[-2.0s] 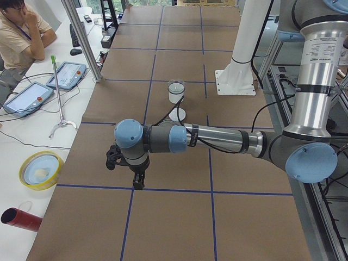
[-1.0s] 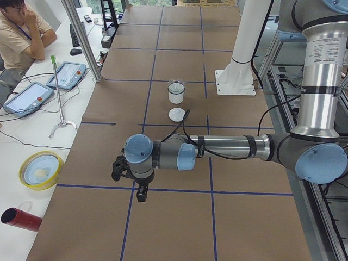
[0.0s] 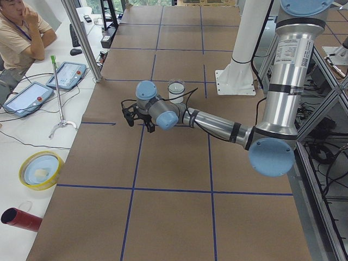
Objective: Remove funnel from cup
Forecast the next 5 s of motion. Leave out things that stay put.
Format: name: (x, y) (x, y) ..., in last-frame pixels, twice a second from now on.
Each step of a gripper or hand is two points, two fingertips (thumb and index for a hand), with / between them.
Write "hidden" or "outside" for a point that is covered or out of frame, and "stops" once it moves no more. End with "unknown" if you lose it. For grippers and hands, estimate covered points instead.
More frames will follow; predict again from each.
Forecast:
clear plastic funnel: (176, 86) (176, 86) (176, 86) (176, 86) (176, 86) (177, 85) (177, 84) (170, 82) (153, 78) (138, 77) (132, 88)
robot's left gripper: (149, 132)/(142, 118) (160, 97)/(151, 88) (173, 84)/(164, 76) (177, 84)/(168, 77) (175, 85)/(169, 80) (173, 86)/(170, 83) (172, 83)/(172, 83) (170, 76)/(170, 75) (151, 67)/(151, 66) (130, 70)/(130, 70) (117, 85)/(116, 85)

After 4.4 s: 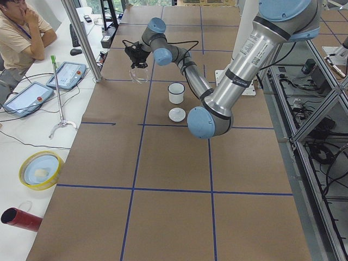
clear plastic funnel: (139, 76) (133, 87) (127, 97) (128, 101) stops
hand on the left: (23, 15)/(21, 9) (23, 15)/(20, 9) (22, 15)/(20, 10) (21, 15)/(19, 10) (22, 15)/(21, 10) (24, 15)/(23, 10) (25, 16)/(24, 11) (23, 17)/(20, 13) (21, 19)/(16, 16) stops
robot's left gripper: (133, 69)/(133, 68) (118, 83)/(117, 83) (118, 93)/(117, 93) (125, 94)/(124, 94) (124, 96)/(124, 96) (125, 97)/(124, 96) (133, 100)/(126, 92) (149, 104)/(141, 94) (163, 111)/(155, 101) (175, 112)/(167, 104) (179, 114)/(171, 106)

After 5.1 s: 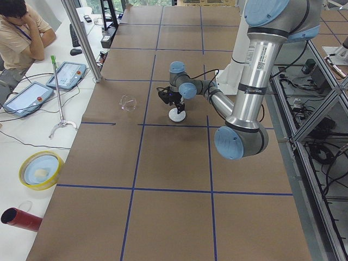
white round lid: (177, 114) (177, 114) (177, 114) (177, 109) (177, 103) (177, 96) (178, 89) (178, 85) stops
robot's left gripper: (179, 114)/(172, 106) (179, 115)/(173, 109) (180, 115)/(176, 111) (180, 113)/(177, 110) (179, 100)/(175, 97) (177, 85)/(173, 83) stops

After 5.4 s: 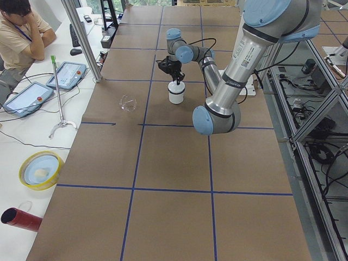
robot's left gripper: (179, 85)/(175, 83) (178, 86)/(175, 83) (178, 86)/(175, 84) (179, 87)/(173, 82) (164, 92)/(158, 84) (140, 120)/(138, 108) (120, 164)/(124, 147) (122, 173)/(126, 154) (121, 184)/(126, 164) (126, 191)/(129, 171) (143, 191)/(144, 170)

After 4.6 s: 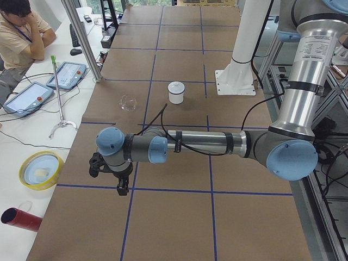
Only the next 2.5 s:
robot's left gripper: (127, 191)/(130, 171) (144, 191)/(146, 170) stops

